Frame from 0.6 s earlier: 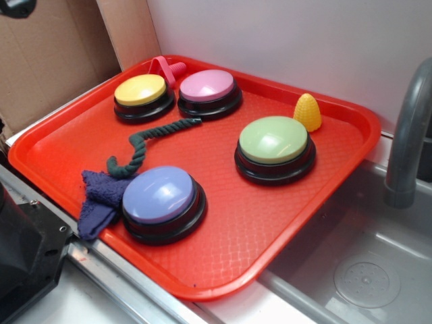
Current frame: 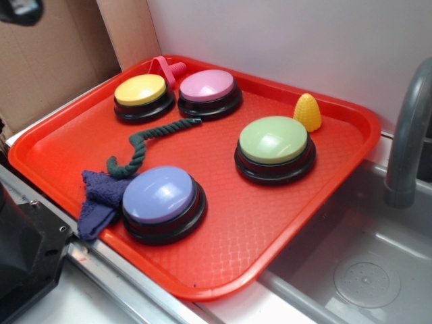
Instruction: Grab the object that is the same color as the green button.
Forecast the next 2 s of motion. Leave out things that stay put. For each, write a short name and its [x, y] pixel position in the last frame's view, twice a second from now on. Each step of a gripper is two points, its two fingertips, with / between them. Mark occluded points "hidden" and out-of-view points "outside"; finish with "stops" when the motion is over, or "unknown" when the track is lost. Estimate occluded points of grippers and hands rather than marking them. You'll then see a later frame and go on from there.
robot gripper: outside outside [73, 97]/[127, 89] [97, 118]/[136, 112] [120, 139]/[146, 136]

